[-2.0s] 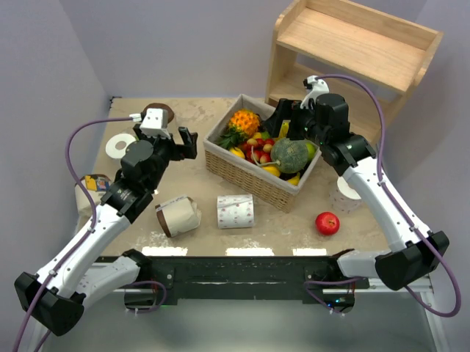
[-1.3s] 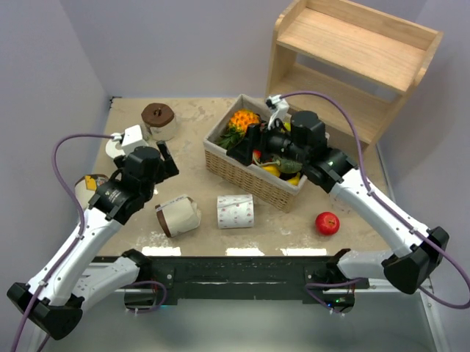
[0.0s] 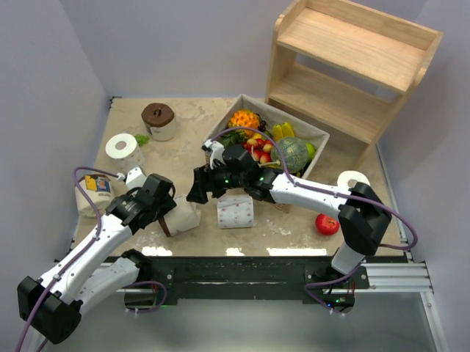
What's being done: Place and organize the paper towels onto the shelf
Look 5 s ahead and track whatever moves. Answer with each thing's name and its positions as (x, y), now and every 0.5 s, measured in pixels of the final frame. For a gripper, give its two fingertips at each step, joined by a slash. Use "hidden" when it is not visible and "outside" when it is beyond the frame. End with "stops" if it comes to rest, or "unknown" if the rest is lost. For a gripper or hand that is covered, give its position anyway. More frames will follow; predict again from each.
cream wrapped paper roll with brown base: (178, 216) (178, 216) (178, 216) (178, 215) (178, 214) (187, 188) (221, 126) (298, 61) (328, 31) (329, 21) (333, 12)
robot's left gripper: (153, 213)/(169, 202) (149, 214)/(164, 203) (150, 210)/(169, 197) (138, 194)/(159, 180) (129, 172)/(152, 159) (117, 169)/(140, 155) (116, 168)/(139, 153) (118, 166)/(141, 152) stops
robot's right gripper: (187, 199)/(202, 190) (185, 211)/(198, 202) (181, 216)/(193, 207) (180, 220)/(191, 212) (180, 218)/(186, 213) (187, 190)/(194, 184) (214, 115)/(224, 106) (285, 55)/(298, 48) (305, 39)/(318, 32) (303, 32)/(317, 23) (305, 21)/(334, 4)

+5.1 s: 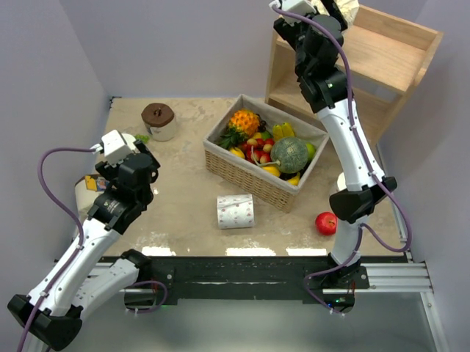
cream wrapped paper roll with brown base: (334, 10) (324, 14) stops
robot's left gripper: (120, 166)/(144, 152) (121, 166)/(144, 152) (121, 164)/(145, 151) (121, 164)/(145, 151) (121, 165)/(145, 152) (121, 165)/(145, 152) (132, 161)/(157, 152) (146, 121)/(168, 119) (160, 111)/(180, 114) (157, 111)/(175, 114) (160, 113)/(174, 117)
robot's right gripper: (305, 21)/(335, 3) (304, 15)/outside (326, 21)/(362, 13) (313, 22)/(347, 12) (305, 23)/(336, 14) (300, 23)/(330, 13) (309, 31)/(339, 24) (268, 109)/(290, 100) (277, 124)/(299, 112) stops

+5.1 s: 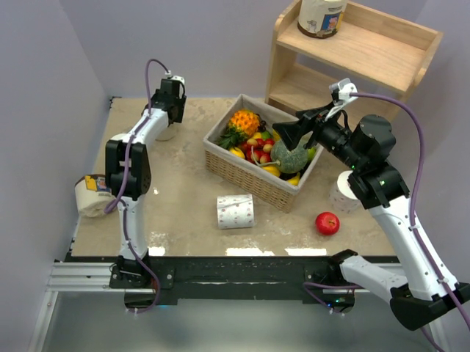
cream wrapped paper roll with brown base: (159, 122) (159, 121) (158, 120) (158, 120) (158, 120) (159, 120) (163, 116) (171, 101) (197, 105) (211, 110) (211, 110)
robot's left gripper: (159, 113)/(174, 116) (158, 112)/(174, 116) (156, 111)/(174, 115) (154, 104)/(172, 109) (157, 110)/(174, 115) (160, 111)/(172, 114) (161, 114)/(172, 116) (161, 89)/(172, 87) (189, 104)/(195, 100) (197, 104)/(199, 100) (197, 103)/(199, 100)
robot's right gripper: (274, 123)/(296, 112) (273, 125)/(294, 113) (272, 126)/(292, 114) (270, 127)/(291, 115) (270, 127)/(291, 115) (270, 127)/(291, 115) (268, 126)/(287, 114) (246, 118)/(262, 108) (224, 115)/(235, 105) (221, 124)/(233, 115) (221, 126)/(234, 116)

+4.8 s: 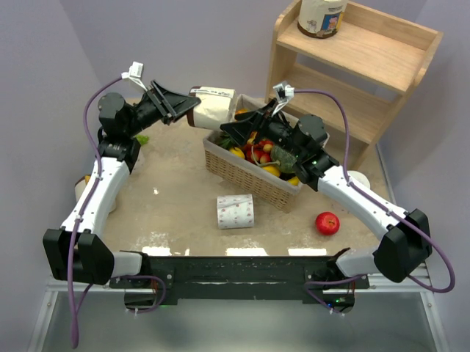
cream wrapped paper roll with brown base: (211, 109) (211, 112) (210, 114) (221, 110) (274, 77) (341, 39) (360, 38) (365, 26) (369, 18) hidden hidden
robot's left gripper: (197, 103)/(199, 99) (197, 107)/(199, 103) (196, 109)/(197, 105) (194, 115)/(198, 113) (187, 121)/(202, 124) (168, 134)/(193, 137) (167, 135)/(192, 138) (167, 135)/(192, 138) (167, 135)/(192, 138) (166, 135)/(192, 138) (153, 137)/(181, 135)
robot's right gripper: (221, 126)/(234, 117) (219, 121)/(231, 111) (213, 124)/(224, 115) (218, 123)/(224, 117) (262, 88)/(274, 82) (334, 43)/(349, 39) (340, 41)/(354, 37) (341, 32)/(359, 26) (347, 18)/(373, 10) (346, 13)/(383, 2) (332, 37)/(367, 30)

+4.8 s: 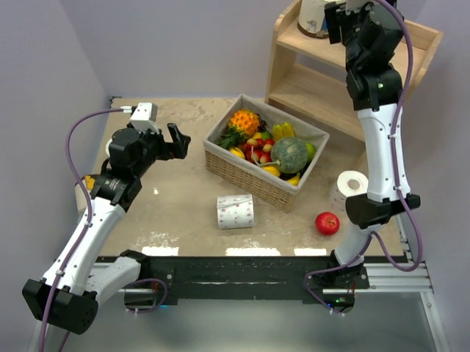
cream wrapped paper roll with brown base: (95, 196) (95, 196) (95, 196) hidden hidden (93, 194) (93, 194) (92, 193) (92, 191) (91, 187) (91, 182)
robot's left gripper: (163, 136)/(189, 137) (140, 145)/(167, 137) (98, 179)/(116, 156) (100, 207)/(108, 181) (100, 217)/(102, 191) (101, 216)/(102, 191) (94, 212)/(95, 189) (95, 206)/(95, 189) (89, 201)/(90, 187) (85, 182)/(91, 170) (82, 191)/(93, 174)
robot's right gripper: (343, 15)/(381, 5) (298, 85)/(325, 78) (275, 126)/(294, 120) (272, 126)/(291, 119) (268, 127)/(286, 120) (266, 128)/(284, 121) (264, 128)/(281, 121) (264, 128)/(281, 121) (264, 128)/(282, 120) (267, 127)/(286, 119) (270, 127)/(288, 118)

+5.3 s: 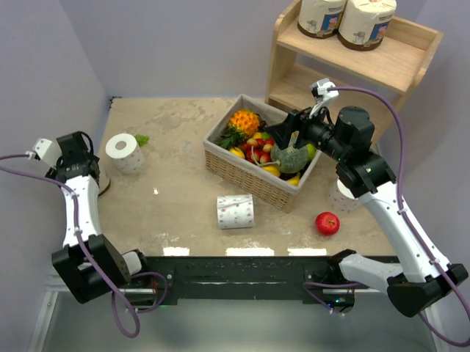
cream wrapped paper roll with brown base: (91, 177) (91, 177) (91, 177) (90, 177) (91, 177) (90, 177) (91, 177) (91, 177) (94, 179) (101, 183) (102, 184)
robot's left gripper: (74, 184)/(85, 165) (78, 184)/(82, 164) (82, 187)/(85, 169) (80, 185)/(83, 166) (78, 183)/(81, 163) (80, 184)/(83, 165) (75, 183)/(80, 162) (78, 186)/(82, 167) (82, 185)/(85, 173) (93, 183)/(98, 172) (90, 176)/(102, 164)

